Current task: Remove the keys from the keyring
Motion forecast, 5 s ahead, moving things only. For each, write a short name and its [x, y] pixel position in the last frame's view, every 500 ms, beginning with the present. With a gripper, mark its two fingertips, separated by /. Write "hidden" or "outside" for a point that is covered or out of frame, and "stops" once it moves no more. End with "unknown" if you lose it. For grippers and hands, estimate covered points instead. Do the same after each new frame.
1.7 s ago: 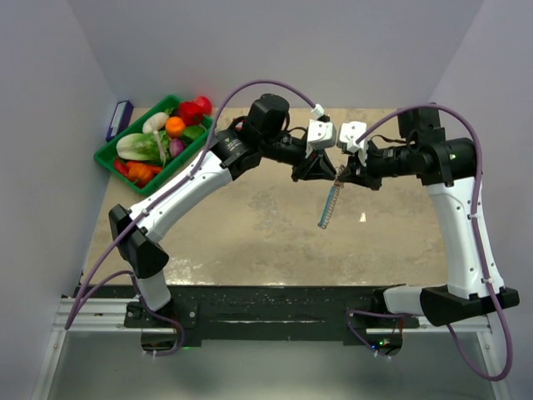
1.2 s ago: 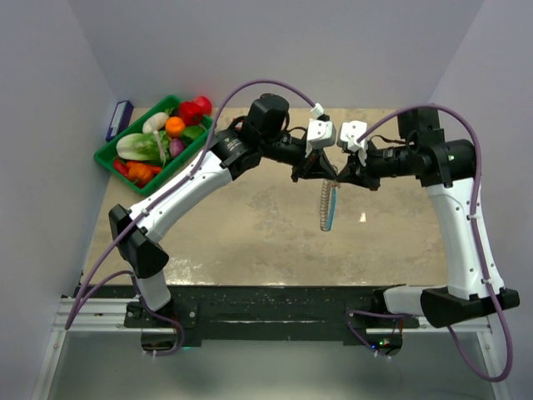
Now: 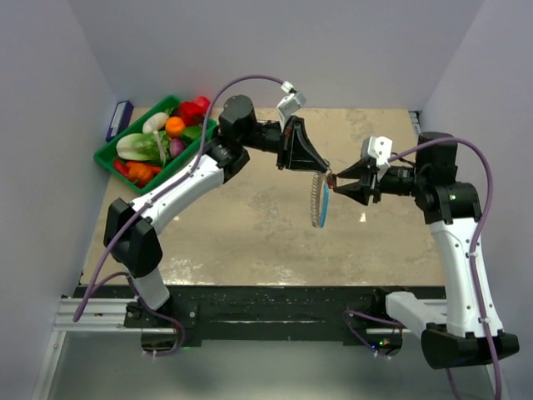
large metal keyring with blue handle: [321, 198] [314, 204] [307, 209] [309, 202] [312, 203] [311, 200] [310, 197] [308, 195] [307, 191] [310, 189] [302, 193]
small key with red head: [331, 180] [327, 180] [323, 181] [323, 176] [322, 173] [319, 174] [316, 176] [315, 174] [319, 168] [319, 165] [309, 172]
robot's left gripper: [327, 168]/[327, 168] [320, 171]/[320, 171] [318, 170]/[318, 170] [320, 167]/[320, 167] [320, 165]/[320, 165] [319, 164]/[319, 164] [318, 163]/[318, 163] [317, 163]/[317, 163] [312, 159]/[312, 159] [310, 157]/[310, 157] [307, 158]/[307, 158]
robot's right gripper: [334, 188]/[337, 175] [332, 190]/[334, 175] [332, 191]/[333, 177] [323, 183]/[325, 170] [318, 171]/[319, 170] [312, 171]/[312, 171] [309, 172]/[309, 172] [310, 172]/[310, 172] [321, 168]/[321, 168] [322, 165]/[322, 165] [306, 173]/[306, 173]

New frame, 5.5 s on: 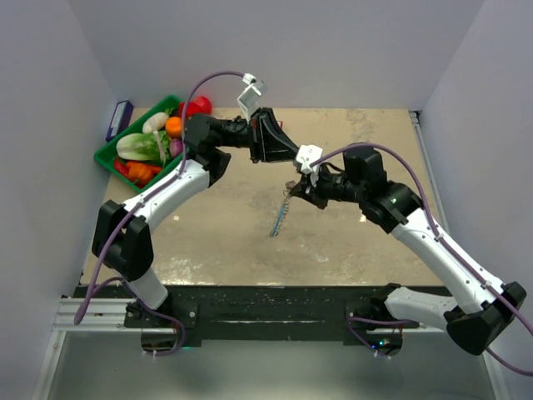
large metal keyring with blue handle: [281, 212] [291, 206] [299, 205] [295, 201] [297, 200] [304, 205] [306, 207] [307, 205] [309, 204] [309, 202] [305, 196]
small key with red head: [291, 188] [304, 186] [309, 179] [311, 177] [312, 176] [313, 175] [313, 175] [314, 174] [316, 173] [318, 172] [321, 177]
robot's left gripper: [304, 155]/[304, 155] [299, 146]/[299, 148] [294, 158]/[292, 165] [310, 178]/[308, 190] [309, 175]/[308, 184] [308, 174]/[307, 178] [308, 176]/[307, 181] [308, 178]/[308, 180] [309, 177]/[309, 177] [308, 169]/[308, 169] [305, 161]/[305, 161]
robot's right gripper: [292, 189]/[292, 189] [305, 186]/[305, 186] [311, 178]/[311, 178] [312, 177]/[312, 177] [312, 177]/[312, 177] [313, 176]/[313, 176] [314, 176]/[314, 176] [314, 176]/[314, 176] [315, 174]/[315, 174] [320, 171]/[320, 171] [321, 180]/[321, 180]

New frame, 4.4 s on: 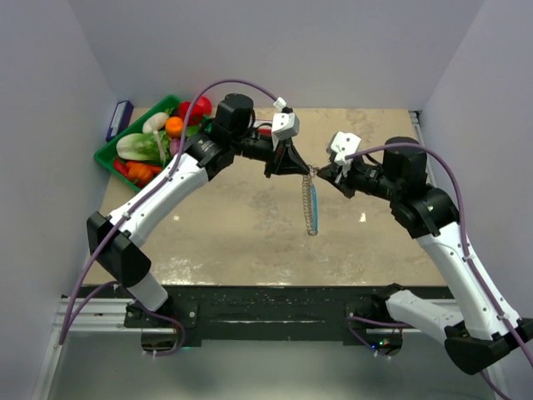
large metal keyring with blue handle: [310, 203] [306, 197] [300, 189] [272, 187] [262, 193] [265, 195] [260, 209] [257, 219] stops
small key with red head: [317, 172] [320, 176] [323, 178] [333, 176] [328, 197] [326, 207] stops
robot's left gripper: [309, 170]/[309, 170] [305, 162]/[305, 162] [297, 161]/[297, 161] [269, 165]/[269, 165] [256, 174]/[256, 174] [257, 169]/[257, 169] [253, 194]/[253, 194] [251, 193]/[255, 196] [243, 162]/[259, 179] [168, 113]/[202, 131] [152, 127]/[188, 144]
robot's right gripper: [319, 170]/[319, 170] [321, 178]/[321, 178] [324, 179]/[324, 179] [335, 176]/[335, 176] [330, 200]/[330, 200] [326, 209]/[326, 209] [325, 209]/[325, 209] [324, 209]/[328, 202] [329, 188]/[346, 165] [392, 153]/[435, 144] [420, 154]/[469, 154]

